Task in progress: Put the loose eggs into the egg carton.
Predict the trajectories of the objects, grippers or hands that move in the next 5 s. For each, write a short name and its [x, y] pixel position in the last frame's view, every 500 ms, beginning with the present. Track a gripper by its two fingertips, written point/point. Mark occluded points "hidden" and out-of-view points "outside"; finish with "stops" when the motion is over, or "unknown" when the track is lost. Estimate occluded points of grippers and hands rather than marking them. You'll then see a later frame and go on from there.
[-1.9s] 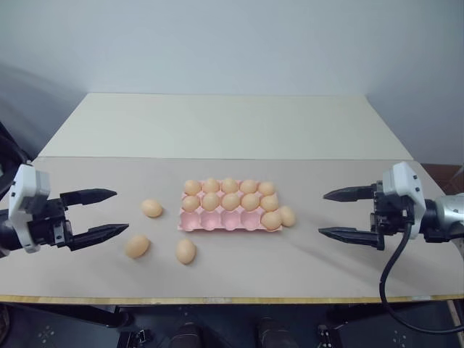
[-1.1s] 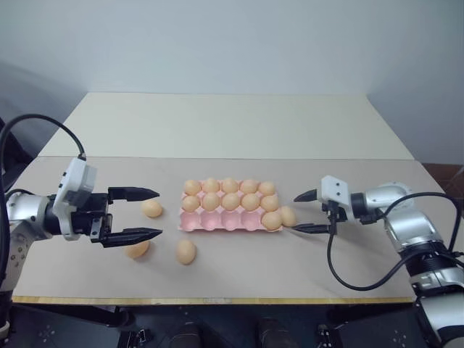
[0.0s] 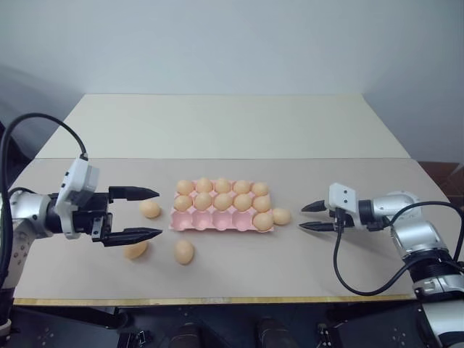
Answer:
brown egg: [281, 216] [282, 215] [287, 214] [275, 198] [252, 210] [245, 218] [244, 219] [244, 219] [246, 219] stops
brown egg: [135, 247] [135, 247] [136, 247] [135, 247] [136, 246] [137, 246] [136, 247] [136, 247] [138, 245] [136, 242] [150, 213]
left gripper: [160, 194]/[162, 231] [160, 194]/[163, 231] [160, 195]/[162, 232] [158, 186]/[161, 222] [160, 185]/[161, 221] [146, 195]/[146, 233] [127, 206]/[128, 243] [119, 203]/[125, 235] [133, 223]/[140, 253] [140, 231]/[148, 252] [154, 202]/[166, 224]
right gripper: [301, 210]/[299, 225] [286, 200]/[282, 225] [283, 203]/[279, 220] [270, 188]/[267, 205] [247, 195]/[244, 218] [273, 201]/[272, 233] [319, 205]/[317, 243] [315, 202]/[313, 241] [310, 198]/[308, 237] [307, 197]/[303, 235] [305, 194]/[300, 232]

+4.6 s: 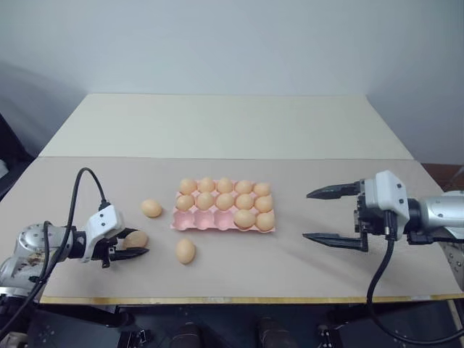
brown egg: [136, 241] [166, 211] [224, 212] [228, 217] stops
brown egg: [152, 208] [157, 207] hidden hidden [156, 207] [155, 207] [155, 207] [153, 205] [147, 202] [191, 197] [207, 217]
left gripper: [140, 231]/[149, 249] [170, 200]/[181, 222] [228, 199]/[235, 222] [216, 194]/[222, 224] [138, 207]/[144, 240] [108, 210]/[115, 245] [136, 195]/[152, 218] [156, 191]/[171, 206] [160, 194]/[169, 202] [211, 189]/[216, 204] [223, 193]/[228, 220]

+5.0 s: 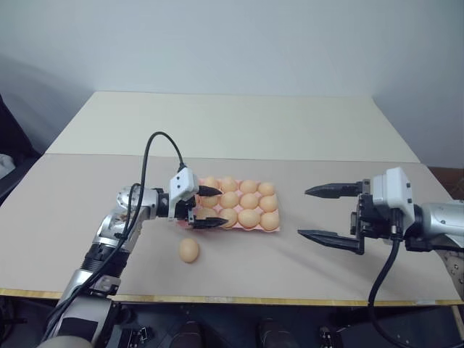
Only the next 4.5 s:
brown egg: [189, 250] [187, 251] [187, 251] [188, 251] [189, 250] [188, 246] [185, 220] [184, 208] [186, 217] [184, 217]
left gripper: [223, 193]/[228, 220] [141, 194]/[144, 228] [116, 203]/[116, 240] [145, 216]/[140, 254] [199, 234]/[190, 269] [202, 238]/[196, 262] [197, 210]/[195, 232] [191, 194]/[194, 216] [174, 186]/[180, 215] [116, 184]/[126, 215]
right gripper: [304, 192]/[297, 231] [306, 196]/[302, 234] [311, 201]/[311, 240] [314, 203]/[315, 242] [312, 200]/[312, 241] [312, 199]/[311, 240] [312, 196]/[310, 237] [312, 195]/[309, 235] [312, 194]/[309, 234] [315, 193]/[312, 232]

